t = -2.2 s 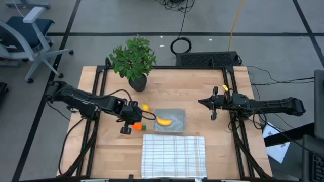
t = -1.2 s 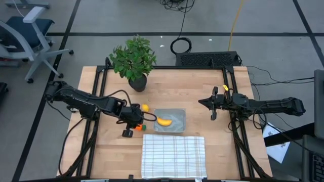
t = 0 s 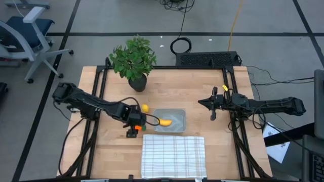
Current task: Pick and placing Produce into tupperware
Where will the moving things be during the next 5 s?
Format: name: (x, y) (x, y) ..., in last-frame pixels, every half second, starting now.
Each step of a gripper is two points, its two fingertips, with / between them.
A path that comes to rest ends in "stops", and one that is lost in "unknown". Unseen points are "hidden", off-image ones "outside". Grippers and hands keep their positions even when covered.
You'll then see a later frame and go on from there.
orange toy carrot: (138, 127) (138, 127) (138, 128) (138, 128) (138, 128) (138, 128) (138, 127) (138, 127) (137, 124) (141, 115) (152, 113)
robot's left gripper: (140, 118)/(138, 130) (141, 121)/(139, 133) (142, 122)/(140, 133) (140, 122)/(138, 133) (141, 120)/(139, 131) (141, 122)/(139, 132) (141, 125)/(140, 131) (141, 124)/(140, 130) (140, 122)/(139, 127) (143, 112)/(143, 118) (154, 109)/(154, 115)

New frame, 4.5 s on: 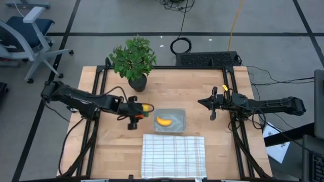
orange toy carrot: (141, 115) (152, 113) (163, 114) (173, 116) (176, 117) (175, 117) (174, 118) (174, 119) stops
robot's left gripper: (143, 112)/(143, 118) (154, 109)/(154, 115) (165, 111)/(164, 117) (176, 111)/(175, 117) (179, 115)/(178, 122) (175, 116)/(175, 122) (176, 114)/(176, 120) (177, 115)/(176, 121) (177, 116)/(176, 122) (176, 116)/(175, 124) (174, 112)/(172, 120)

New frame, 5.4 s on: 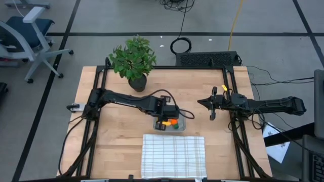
robot's left gripper: (168, 112)/(167, 115) (166, 109)/(166, 109) (161, 109)/(161, 109) (144, 98)/(144, 98) (137, 103)/(137, 103) (134, 104)/(134, 104) (135, 103)/(135, 103) (137, 99)/(137, 99) stops

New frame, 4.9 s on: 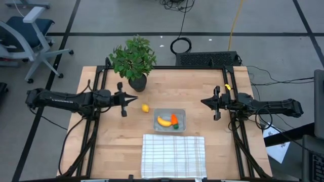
robot's left gripper: (138, 97)/(138, 98) (147, 100)/(147, 100) (148, 101)/(147, 103) (148, 99)/(145, 110) (147, 103)/(145, 113) (148, 105)/(144, 115) (149, 104)/(144, 113) (148, 106)/(143, 114) (147, 106)/(143, 113) (147, 106)/(144, 112) (147, 104)/(145, 110)

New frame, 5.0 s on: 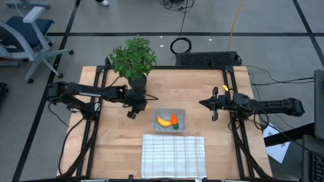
yellow toy lemon: (144, 106) (138, 102) (137, 108) (139, 108) (140, 107) (144, 108) (153, 110) (166, 114) (169, 117) stops
robot's left gripper: (147, 104)/(145, 110) (142, 99)/(140, 106) (140, 105)/(137, 112) (143, 107)/(140, 114) (144, 105)/(142, 112) (146, 105)/(144, 112) (157, 107)/(155, 115) (168, 112)/(167, 119) (172, 116)/(171, 122) (171, 113)/(171, 120) (169, 113)/(169, 120)

